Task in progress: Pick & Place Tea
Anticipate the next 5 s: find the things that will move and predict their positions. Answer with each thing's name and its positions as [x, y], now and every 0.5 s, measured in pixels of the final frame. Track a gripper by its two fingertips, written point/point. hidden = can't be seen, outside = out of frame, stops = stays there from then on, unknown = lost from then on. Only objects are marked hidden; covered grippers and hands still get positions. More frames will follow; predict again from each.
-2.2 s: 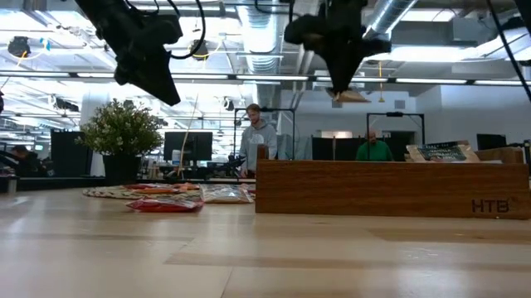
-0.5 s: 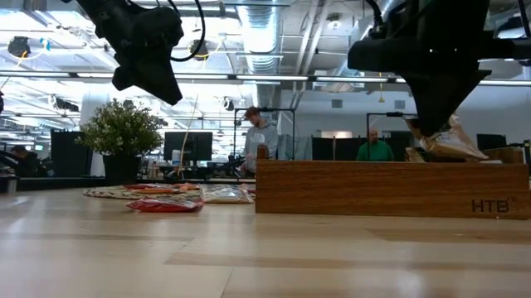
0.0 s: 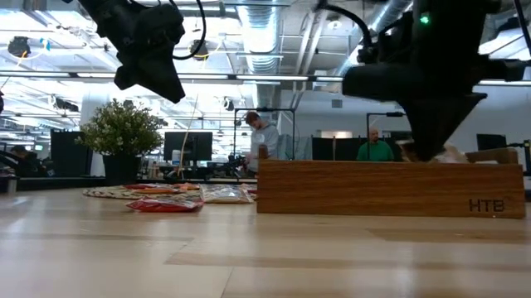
robot's left gripper: [181, 101]/[185, 97] [182, 100]/[185, 96] [182, 100]/[185, 96] [183, 99]/[187, 95] [187, 96]/[190, 92] [187, 96]/[190, 92] [191, 96]/[194, 91] [220, 128]/[223, 124] [234, 151]/[238, 147] [222, 172]/[227, 169] [215, 177]/[220, 175]
robot's right gripper: [426, 158]/[426, 158] [433, 160]/[433, 160] [429, 162]/[439, 158] [431, 121]/[443, 116] [396, 125]/[404, 121] [394, 124]/[400, 120] [379, 96]/[384, 93] [417, 27]/[418, 28] [438, 25]/[439, 26] [449, 23]/[449, 24] [445, 21]/[446, 21]

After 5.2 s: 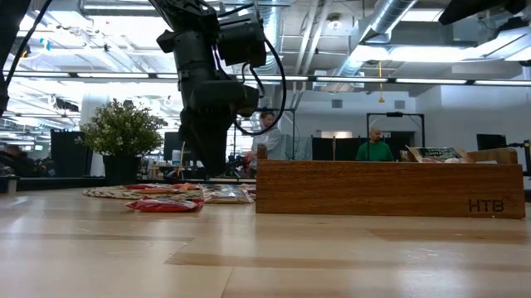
tan tea packet: [225, 194] [224, 195] [228, 194] [253, 152] [291, 83] [329, 13] [330, 12] [330, 12] [330, 12] [332, 8] [334, 5]
robot's left gripper: [217, 176]/[222, 174] [217, 192]/[221, 192] [224, 190]/[226, 190] [219, 166]/[219, 166] [299, 33]/[299, 33] [321, 2]/[321, 2] [319, 5]/[319, 5] [319, 2]/[319, 2] [319, 2]/[319, 2] outside outside
robot's right gripper: [442, 24]/[442, 24] [440, 26]/[441, 26] [440, 25]/[440, 26] [439, 24]/[439, 24] [422, 18]/[422, 19] [373, 2]/[374, 8] outside/[346, 6] outside/[332, 10] outside/[329, 1] outside outside

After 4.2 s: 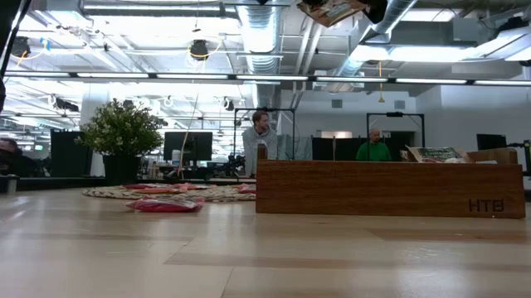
tan tea packet: [332, 9] [333, 7] [334, 7] [334, 13] [355, 37] [391, 45] [425, 82] [458, 107] [446, 113] [446, 123] [436, 125]
robot's left gripper: [321, 0]/[321, 0] outside outside [319, 3]/[321, 1] [306, 13]/[313, 6] [257, 55]/[263, 53] [232, 107]/[238, 109] [250, 108]/[260, 107] [242, 111]/[249, 111] [262, 109]/[267, 104] [236, 53]/[237, 37]
robot's right gripper: outside/[330, 0] outside/[329, 1] outside outside [344, 19]/[344, 19] [396, 30]/[396, 30] [415, 63]/[415, 63] [455, 83]/[455, 83] [447, 92]/[447, 92] [448, 98]/[448, 98] [439, 101]/[439, 101]

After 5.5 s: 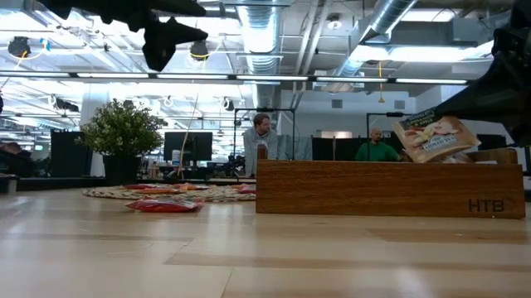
tan tea packet: [436, 136] [441, 145] [441, 148] [441, 151] [441, 153] [442, 157] [441, 159] [437, 160] [433, 161] stops
robot's left gripper: [209, 34]/[207, 14] [210, 36]/[208, 16] [209, 34]/[207, 14] [209, 34]/[207, 13] [208, 32]/[206, 11] [208, 32]/[206, 11] [209, 30]/[206, 9] [209, 30]/[206, 8] [209, 31]/[206, 10] [209, 30]/[205, 9] [207, 27]/[202, 5]
robot's right gripper: [437, 113]/[437, 113] [439, 125]/[439, 125] [431, 130]/[431, 130] [436, 130]/[436, 132] [444, 128]/[446, 140] [449, 109]/[449, 115] [443, 122]/[443, 122] [450, 145]/[450, 145] [444, 164]/[444, 164] [434, 127]/[434, 127] [416, 142]/[416, 142]

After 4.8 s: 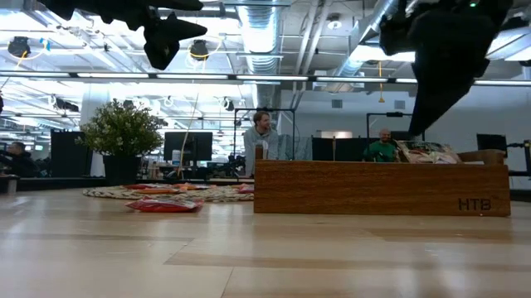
robot's left gripper: [208, 28]/[204, 7] [207, 27]/[202, 5] [208, 25]/[203, 3] [207, 21]/outside [207, 20]/outside stops
robot's right gripper: [414, 134]/[414, 134] [418, 156]/[418, 156] [415, 113]/[415, 113] [402, 136]/[402, 136] [415, 147]/[415, 147] [418, 147]/[418, 147] [408, 134]/[408, 134] [424, 99]/[424, 99] [445, 111]/[444, 111] [441, 141]/[439, 145] [447, 165]/[446, 168]

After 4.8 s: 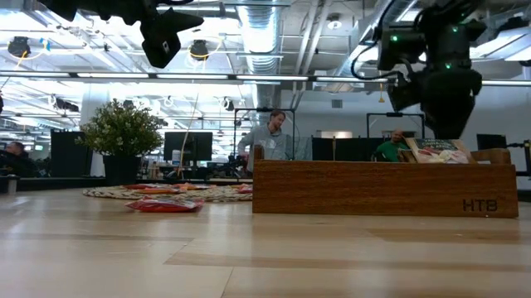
red tea packet: hidden hidden hidden hidden hidden hidden hidden [408, 87] [373, 69] [351, 43] [357, 78]
robot's left gripper: [204, 19]/outside [205, 21]/outside [206, 22]/outside [206, 22]/outside [206, 22]/outside [206, 22]/outside [208, 19]/outside [216, 12]/outside [242, 20]/outside [255, 14]/outside [247, 8]/outside
robot's right gripper: [445, 158]/[444, 162] [457, 175]/[455, 177] [458, 175]/[457, 177] [462, 200]/[462, 199] [462, 208]/[462, 206] [470, 204]/[470, 204] [469, 166]/[469, 166] [415, 91]/[415, 91] [378, 68]/[378, 68] [358, 45]/[358, 45] [365, 66]/[365, 66]

